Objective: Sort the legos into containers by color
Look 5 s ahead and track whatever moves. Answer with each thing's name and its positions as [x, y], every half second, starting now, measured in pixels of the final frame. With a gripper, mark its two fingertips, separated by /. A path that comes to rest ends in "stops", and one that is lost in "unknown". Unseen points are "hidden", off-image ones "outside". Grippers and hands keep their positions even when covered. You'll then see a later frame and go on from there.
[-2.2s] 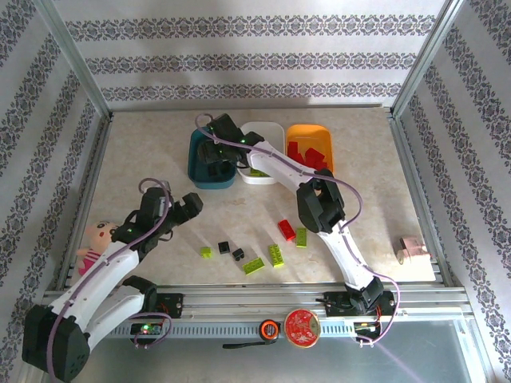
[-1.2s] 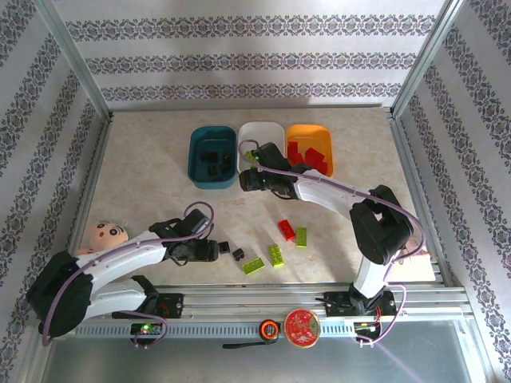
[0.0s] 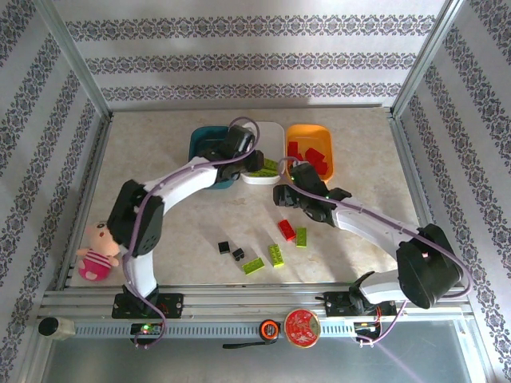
long green lego brick: [275, 255] [275, 255] [275, 255] [276, 255] [275, 249] [272, 239] hidden hidden [259, 157] stops
robot's left gripper: [251, 161]/[259, 161] [265, 146]/[279, 144] [245, 163]/[269, 159] [209, 192]/[233, 188] [199, 202]/[225, 197] [195, 210]/[220, 205] [195, 215]/[219, 210] stops
robot's right gripper: [279, 192]/[299, 192] [294, 218]/[315, 219] [284, 242]/[305, 240] [267, 255]/[282, 249] [272, 252]/[279, 249] [259, 188]/[266, 186] [254, 153]/[263, 153] [257, 153]/[278, 153] [287, 205]/[309, 205] [290, 245]/[309, 242] [295, 244]/[308, 242]

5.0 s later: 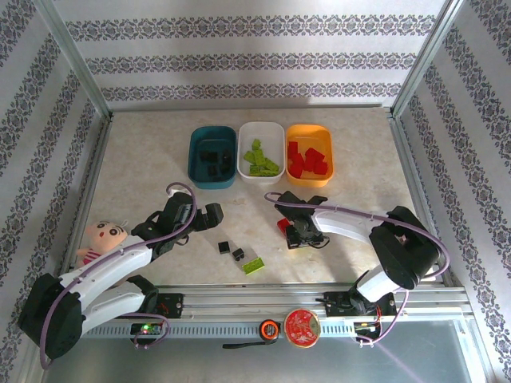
long green lego brick: [302, 238] hidden hidden hidden [275, 150] [275, 150] [275, 150] [275, 150] [275, 150] hidden hidden
robot's left gripper: [193, 216]/[218, 210] [193, 216]/[218, 211] [194, 216]/[219, 211] [200, 216]/[226, 213] [228, 227]/[253, 237] [251, 248]/[265, 264] [251, 255]/[262, 269] [253, 261]/[262, 273] [256, 256]/[261, 262] [263, 157]/[270, 159] [267, 151]/[276, 153]
robot's right gripper: [295, 244]/[308, 242] [305, 233]/[313, 232] [274, 174]/[282, 173] [263, 157]/[280, 157] [280, 163]/[301, 165] [294, 176]/[314, 180] [300, 172]/[320, 176] [301, 173]/[321, 177] [302, 173]/[322, 178] [302, 178]/[322, 183] [285, 194]/[305, 195]

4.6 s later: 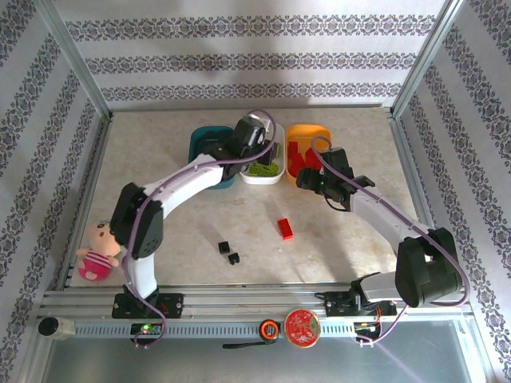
red lego brick: [285, 229] [285, 229] [285, 229] [286, 223] [290, 208] hidden hidden [304, 160] stops
robot's left gripper: [266, 147]/[273, 148] [267, 150]/[279, 151] [243, 145]/[267, 143] [204, 188]/[229, 184] [196, 210]/[220, 205] [194, 213]/[218, 207] [188, 213]/[213, 207] [175, 211]/[200, 203] [165, 215]/[191, 205] [162, 216]/[188, 206] [161, 217]/[188, 207]
robot's right gripper: [302, 178]/[322, 184] [282, 199]/[302, 199] [275, 212]/[296, 211] [279, 228]/[288, 226] [291, 178]/[298, 178] [303, 148]/[316, 149] [287, 148]/[310, 150] [233, 224]/[252, 212] [218, 250]/[234, 234] [221, 249]/[229, 240] [218, 214]/[226, 209]

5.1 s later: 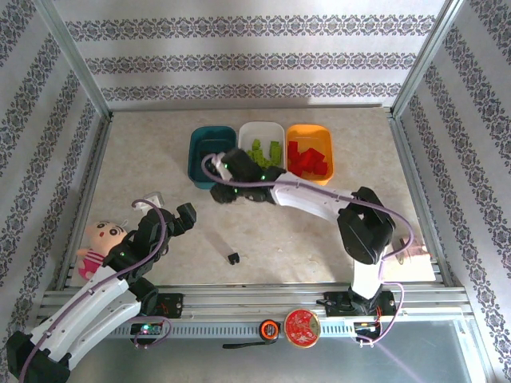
small black lego brick: [233, 259] [233, 259] [233, 259] [233, 259] hidden hidden hidden hidden hidden [212, 166] [212, 166]
robot's left gripper: [161, 216]/[188, 207] [167, 219]/[193, 211] [179, 220]/[205, 215] [217, 225]/[240, 232] [232, 249]/[246, 259] [234, 255]/[244, 264] [234, 252]/[239, 256] [225, 169]/[232, 169] [214, 154]/[230, 153] [183, 139]/[210, 132] [141, 154]/[170, 149]
robot's right gripper: [215, 193]/[223, 188] [203, 155]/[213, 152] [203, 155]/[223, 149] [245, 165]/[267, 163] [258, 173]/[280, 172] [260, 170]/[282, 170] [262, 170]/[285, 170] [271, 174]/[294, 174] [278, 181]/[302, 182] [297, 166]/[325, 170] [319, 164]/[348, 173]

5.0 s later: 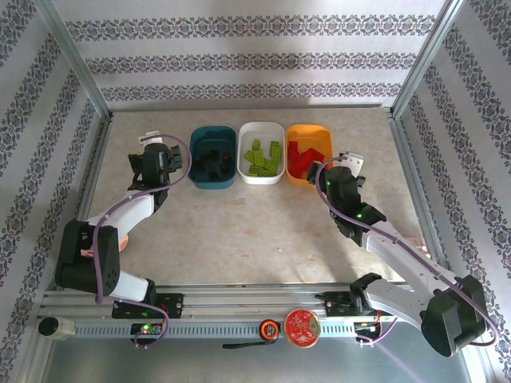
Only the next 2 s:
robot's left gripper: [141, 154]/[170, 149] [148, 184]/[175, 183] [148, 179]/[175, 178] stops
robot's right gripper: [319, 164]/[348, 173] [332, 161]/[360, 172] [345, 166]/[375, 173] [331, 174]/[359, 175] [332, 171]/[359, 172]

